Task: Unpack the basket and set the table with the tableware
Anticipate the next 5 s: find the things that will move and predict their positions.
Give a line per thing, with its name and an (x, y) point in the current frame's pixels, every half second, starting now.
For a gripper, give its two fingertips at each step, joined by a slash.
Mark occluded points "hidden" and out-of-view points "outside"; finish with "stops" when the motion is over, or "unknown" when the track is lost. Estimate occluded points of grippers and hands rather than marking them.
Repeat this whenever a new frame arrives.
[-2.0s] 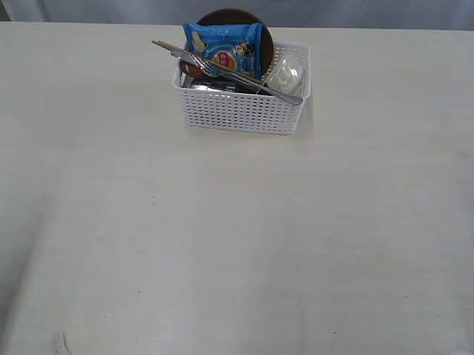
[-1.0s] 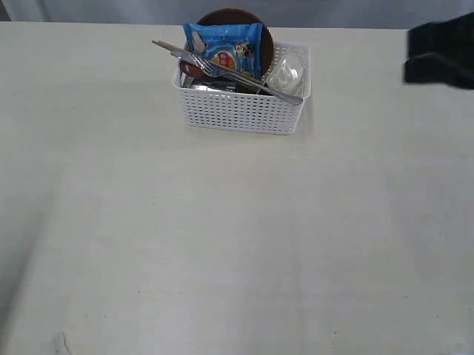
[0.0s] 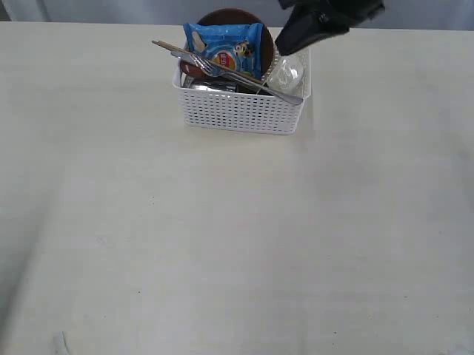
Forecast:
metal fork: (244, 80) (244, 80) (244, 80) (244, 80) (244, 80) (226, 81) (183, 79) (132, 138) (139, 175) (138, 189) (137, 193)
robot's right gripper: (277, 51)/(277, 51) (213, 43)/(213, 43) (233, 56)/(251, 40) (228, 73)/(247, 59) (230, 94)/(247, 80) (238, 83)/(240, 81) (202, 36)/(205, 36) (119, 145)/(123, 145) (145, 172)/(148, 173) (141, 192)/(145, 192) (144, 189)/(147, 189)

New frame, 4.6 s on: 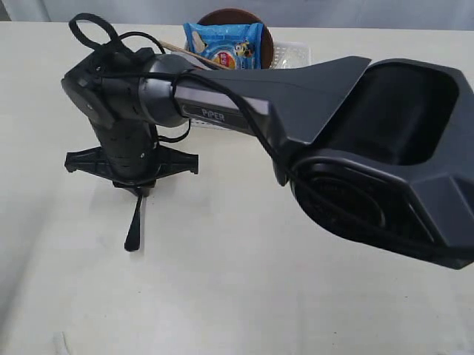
metal table knife: (219, 71) hidden hidden (219, 71) (219, 71) (219, 71) (220, 70) (215, 60) (184, 42) (118, 95) (64, 176)
robot's right gripper: (142, 191)/(145, 191) (144, 189)/(147, 189) (123, 188)/(149, 188) (124, 77)/(153, 69) (205, 34)/(224, 16) (214, 75)/(231, 57) (210, 78)/(224, 64) (215, 61)/(216, 60) (189, 18)/(190, 17) (54, 72)/(56, 72) (55, 141)/(56, 141)

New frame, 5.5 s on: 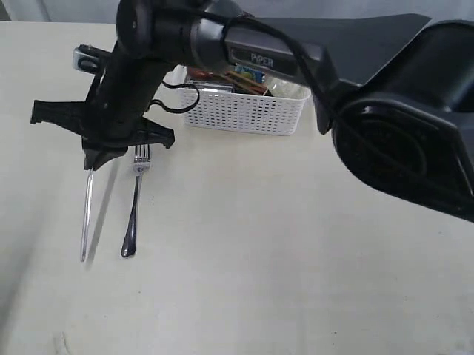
metal table knife: (89, 195) (107, 195) (111, 197) (112, 197) stops
robot's right gripper: (85, 166)/(87, 166) (107, 166)/(109, 166) (111, 173)/(112, 173) (111, 173)/(112, 173) (113, 172)/(114, 173) (101, 170)/(126, 175) (89, 62)/(120, 64) (213, 33)/(235, 26) (208, 70)/(227, 63) (229, 57)/(249, 61) (186, 47)/(206, 42)

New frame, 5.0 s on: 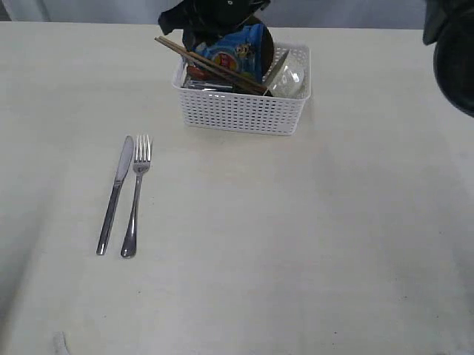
pair of wooden chopsticks: (213, 66) (213, 64) (207, 55) (209, 41) (222, 23) (271, 38) (342, 76) (412, 114) (412, 137) (393, 157) (381, 164)
dark wooden spoon: (221, 80) (221, 78) (218, 71) (218, 54) (233, 36) (281, 51) (350, 89) (418, 127) (419, 151) (403, 172) (395, 179)
white plastic basket: (242, 92) (242, 89) (235, 92) (227, 93) stops
pale ceramic bowl: (285, 77) (284, 75) (264, 89) (243, 96) (238, 99) stops
shiny steel cup: (209, 94) (209, 92) (200, 84) (195, 83) (194, 83) (194, 83) (194, 83) (194, 83) (194, 83) (194, 83) hidden
robot's right gripper: (186, 47)/(206, 42) (187, 75)/(214, 60) (197, 63)/(202, 60) (195, 37)/(197, 35) outside outside outside (404, 59)/(407, 60) (384, 132)/(387, 132) (381, 141)/(386, 142) (371, 119)/(399, 123)

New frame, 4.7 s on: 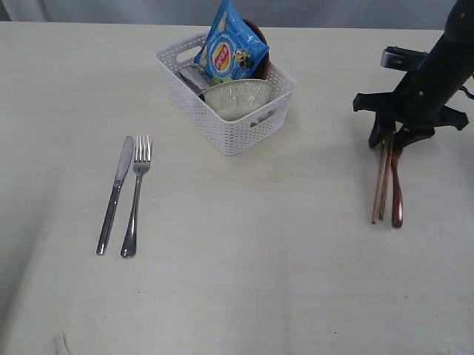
pair of wooden chopsticks: (385, 164) (377, 164) (370, 163) (364, 163) stops
white plastic basket: (226, 93) (226, 93) (226, 93) (226, 93) (240, 78) (251, 64) stops
blue bag of chips: (230, 46) hidden hidden hidden (233, 38) (239, 32) stops
brown round plate: (238, 53) (238, 53) (238, 53) (238, 53) hidden (242, 38) stops
pale ceramic bowl: (238, 100) (238, 100) (238, 100) (238, 100) (272, 79) (290, 56) (292, 52) stops
shiny steel cup: (194, 83) hidden hidden hidden (210, 74) (227, 66) stops
robot's right gripper: (370, 144)/(394, 148) (374, 75)/(402, 81) (264, 73)/(278, 74) (193, 131)/(193, 131) (249, 114)/(249, 114) (307, 78)/(307, 78) outside outside outside (276, 0)/(276, 0) (275, 1)/(277, 1)

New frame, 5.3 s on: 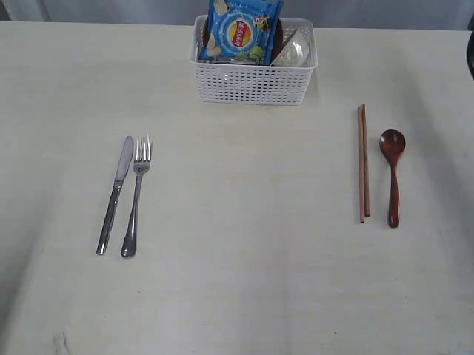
blue bag of chips: (240, 31) (240, 31) (240, 31) (240, 28) (237, 2) hidden (387, 26) (373, 59) (370, 63) stops
brown round plate: (242, 38) (242, 38) (242, 38) (238, 34) (234, 4) hidden (381, 38) (367, 72) stops
robot's right gripper: outside outside (255, 16)/(272, 10) (261, 9)/(264, 7) outside outside (414, 29)/(416, 32) (398, 61)/(402, 64) outside/(434, 14) outside (277, 26)/(302, 28)

